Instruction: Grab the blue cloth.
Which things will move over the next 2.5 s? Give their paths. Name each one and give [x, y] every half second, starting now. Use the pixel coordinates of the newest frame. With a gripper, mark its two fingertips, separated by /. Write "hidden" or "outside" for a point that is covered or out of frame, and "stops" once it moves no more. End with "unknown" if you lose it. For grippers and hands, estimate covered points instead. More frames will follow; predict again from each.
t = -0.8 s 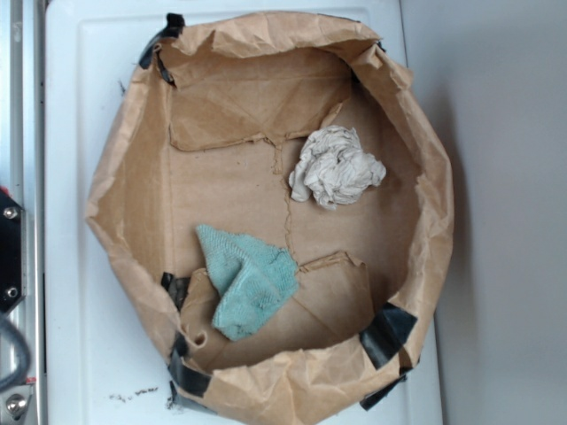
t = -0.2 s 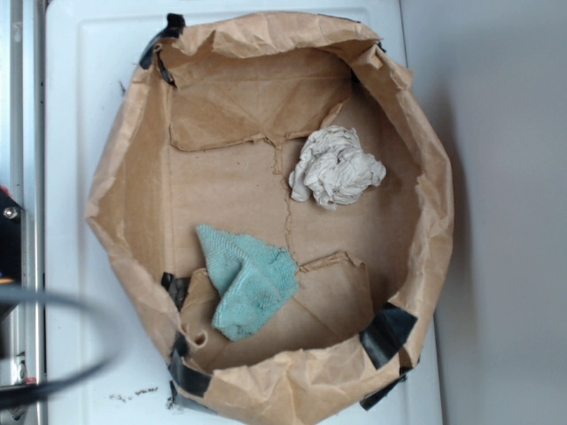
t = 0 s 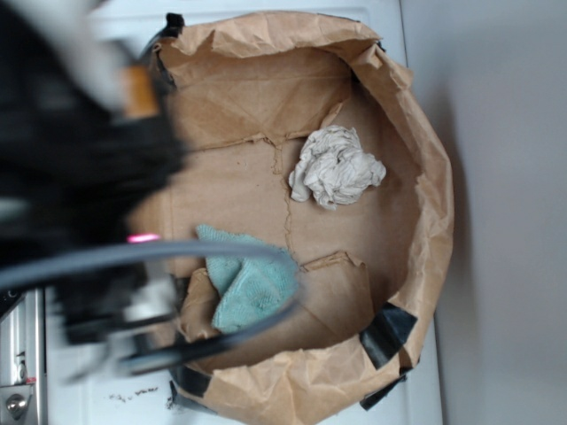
blue-green cloth: [249, 279] [249, 279] [249, 279] [248, 278] [241, 276] [248, 243]
black robot gripper: [84, 208]/[159, 199] [270, 196]/[353, 197] [266, 222]/[346, 231] [261, 246]/[330, 259] [257, 249]/[291, 256] [254, 210]/[273, 214]

